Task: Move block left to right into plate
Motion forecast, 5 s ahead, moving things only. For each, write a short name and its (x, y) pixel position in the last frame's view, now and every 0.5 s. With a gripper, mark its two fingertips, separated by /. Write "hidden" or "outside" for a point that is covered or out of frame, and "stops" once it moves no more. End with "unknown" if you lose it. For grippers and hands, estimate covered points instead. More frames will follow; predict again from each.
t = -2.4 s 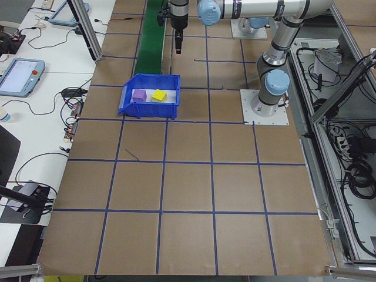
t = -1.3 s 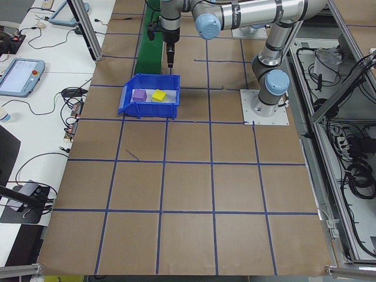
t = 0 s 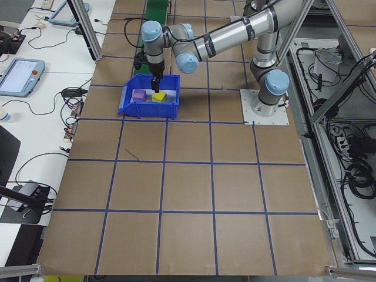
yellow block: (159, 96) (159, 96) (160, 96) (160, 96) (160, 96) (160, 96) (157, 81) (154, 65) (150, 59) stops
robot's left gripper: (157, 92)/(161, 79) (158, 96)/(164, 83) (155, 100)/(162, 88) (154, 102)/(160, 90) (155, 101)/(161, 89) (158, 97)/(159, 96) (153, 90)/(153, 89) (152, 60)/(153, 59) (150, 55)/(151, 54) (147, 62)/(153, 52) (147, 61)/(152, 51)

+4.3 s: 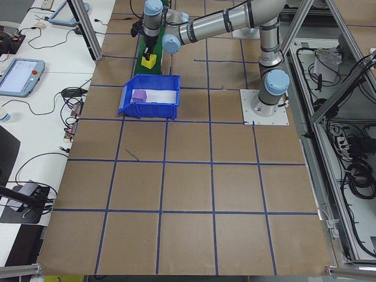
yellow block: (149, 61) (149, 59) (149, 58) (150, 56) hidden hidden hidden hidden (152, 38) (153, 35) (153, 32)
purple block: (139, 96) (139, 96) (139, 96) (139, 96) (139, 96) (139, 96) (139, 96) (140, 96) (140, 96) (139, 96) (141, 88)
robot's left gripper: (148, 58)/(150, 56) (147, 62)/(153, 52) (147, 64)/(153, 54) (149, 70)/(153, 60) (147, 81)/(151, 71) (146, 93)/(151, 81) (142, 96)/(147, 84) (136, 99)/(141, 87) (136, 101)/(140, 89) (140, 98)/(140, 96) (137, 88)/(138, 86)
robot's right gripper: outside outside outside outside outside outside outside outside outside outside (150, 3)/outside

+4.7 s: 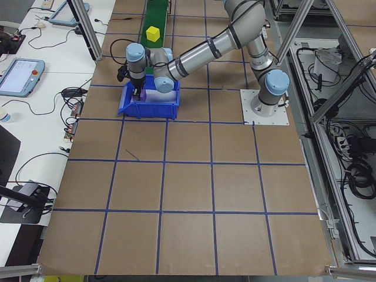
yellow block: (153, 33) (153, 30) (154, 27) hidden hidden hidden hidden (155, 14) (156, 10) (156, 4) hidden
purple block: (139, 96) (142, 81) (144, 67) (145, 63) (146, 63) (147, 60) (147, 57) (148, 53) (148, 50) (149, 46) (150, 43)
robot's left gripper: (139, 97)/(140, 95) (138, 77)/(139, 75) (143, 63)/(144, 61) (145, 65)/(146, 62) (144, 67)/(149, 56) (144, 62)/(149, 52) (151, 59)/(156, 49) (163, 56)/(167, 45) (171, 51)/(174, 40) (174, 51)/(177, 40) (174, 55)/(177, 44)
robot's right gripper: (151, 0)/outside (151, 3)/outside (151, 3)/outside (151, 3)/outside (151, 3)/outside (151, 4)/outside (150, 8)/(156, 4) (149, 12)/(155, 9) (153, 16)/(156, 14) (156, 9)/(158, 6) outside

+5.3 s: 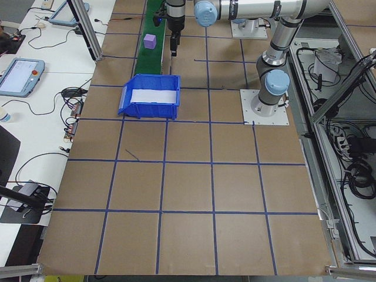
purple block: (150, 41) (150, 38) (151, 35) (151, 32) (152, 29) (152, 25) (153, 23) (153, 20) (154, 17) (154, 14) (154, 12)
robot's left gripper: (174, 56)/(177, 45) (174, 55)/(177, 45) (175, 53)/(178, 43) (174, 51)/(178, 41) (175, 49)/(177, 38) (174, 50)/(178, 39) stops
robot's right gripper: outside outside outside outside outside outside outside outside outside (153, 7)/(155, 2) (149, 12)/(152, 8)

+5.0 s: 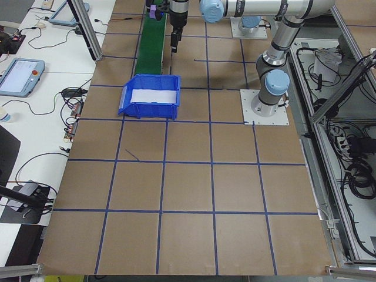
robot's right gripper: (149, 12)/(152, 8) (152, 16)/(155, 11) (155, 14)/(156, 11) outside outside outside outside outside outside outside outside

